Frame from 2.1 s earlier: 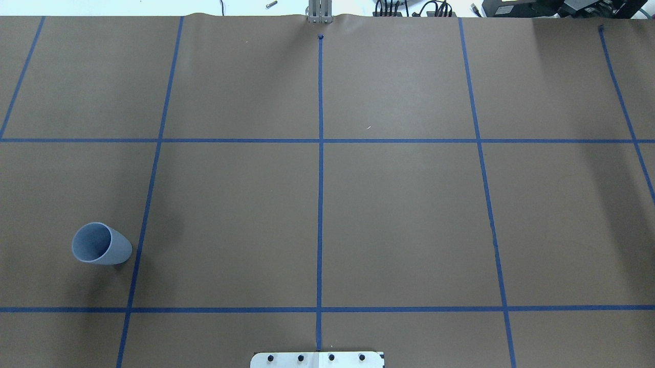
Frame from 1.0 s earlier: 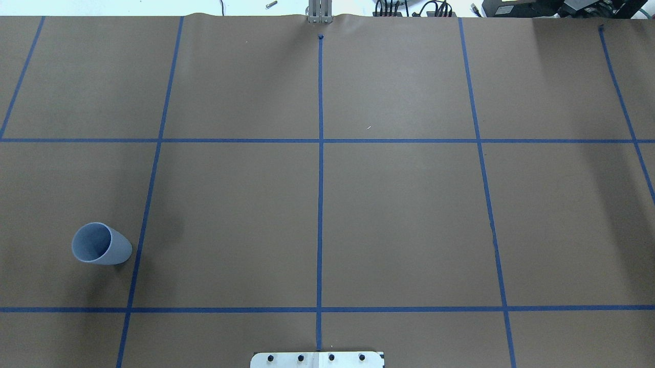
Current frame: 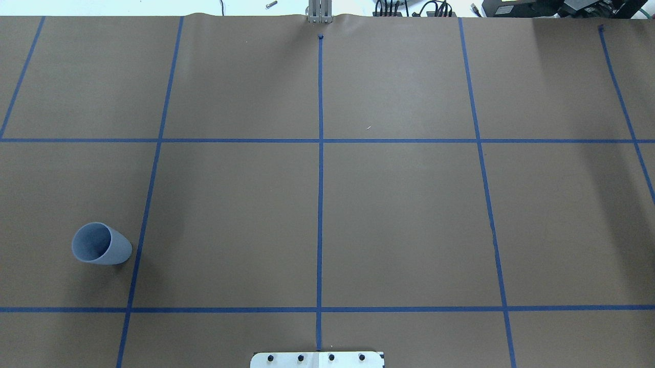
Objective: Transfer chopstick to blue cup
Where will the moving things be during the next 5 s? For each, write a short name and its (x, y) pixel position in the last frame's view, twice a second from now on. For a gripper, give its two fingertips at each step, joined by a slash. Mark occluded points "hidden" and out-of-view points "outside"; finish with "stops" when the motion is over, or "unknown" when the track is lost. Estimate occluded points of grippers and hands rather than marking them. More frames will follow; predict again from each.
blue cup: (101, 243) (101, 243) (101, 243) (101, 243) (102, 243) (102, 242) (102, 242) (112, 233) (161, 194) (243, 148) (296, 136)
robot's left gripper: outside outside/(15, 164) outside/(16, 178) (18, 199)/(58, 201) (36, 219)/(75, 221) (51, 231)/(90, 234) (69, 231)/(98, 232) (92, 231)/(94, 231) (135, 192)/(137, 192) (229, 147)/(231, 146) (279, 132)/(281, 131)

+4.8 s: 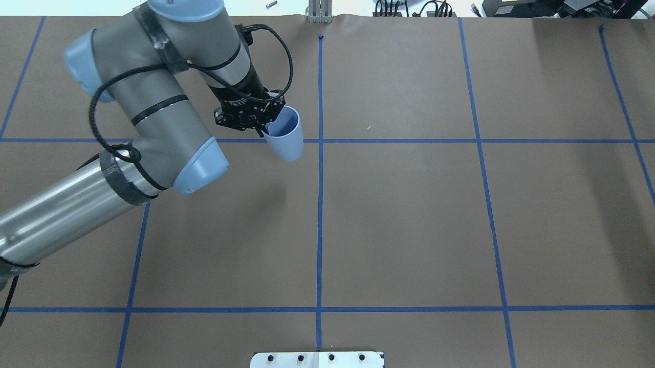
blue cup: (285, 133) (308, 139) (315, 144) (314, 152) stops
robot's left gripper: (261, 134)/(263, 133) (289, 139)/(291, 138) (296, 143)/(298, 142) (296, 144)/(305, 142) (267, 138)/(303, 130) (231, 145)/(268, 138) (182, 138)/(216, 131) (120, 145)/(156, 140) (75, 146)/(112, 142) (41, 153)/(79, 155) (40, 155)/(76, 158)

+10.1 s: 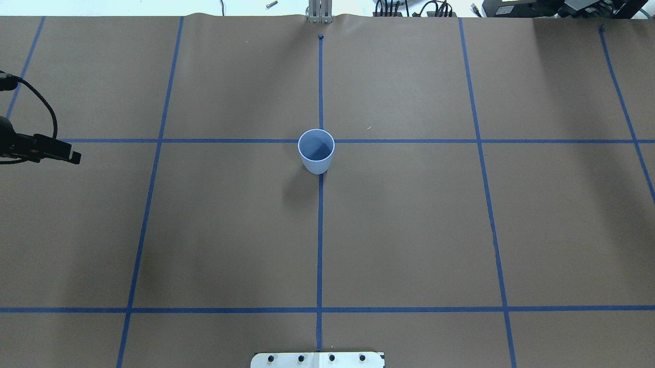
pink chopstick: hidden (643, 5) (520, 13) (412, 47) (352, 90) (325, 129) (322, 148) (322, 156) stops
robot's left gripper: (41, 157)/(78, 159) (43, 162)/(79, 163) (42, 162)/(78, 164) (40, 163)/(76, 165) (40, 164)/(76, 165) (39, 165)/(75, 166) (38, 166)/(74, 167) (38, 166)/(74, 167) (38, 166)/(74, 167) (26, 158)/(63, 158) outside/(27, 140)
robot's right gripper: outside outside (537, 14)/(543, 14) (402, 53)/(407, 54) (347, 95)/(352, 96) (327, 132)/(332, 133) (322, 151)/(327, 151) (319, 156)/(324, 156) (304, 148)/(331, 149) (341, 107)/(387, 113) (483, 88)/(525, 90)

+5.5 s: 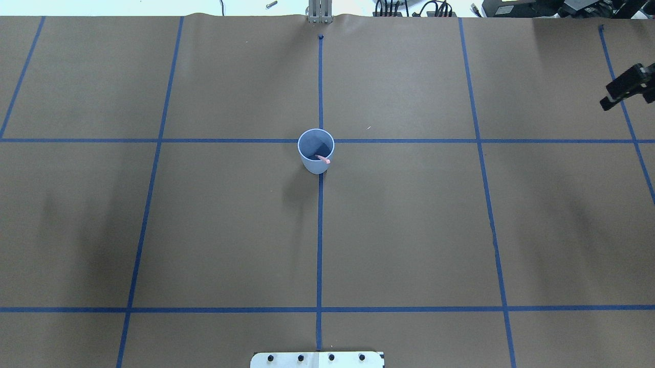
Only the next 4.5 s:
robot's right gripper: (605, 107)/(644, 100) outside outside outside outside outside outside outside stops

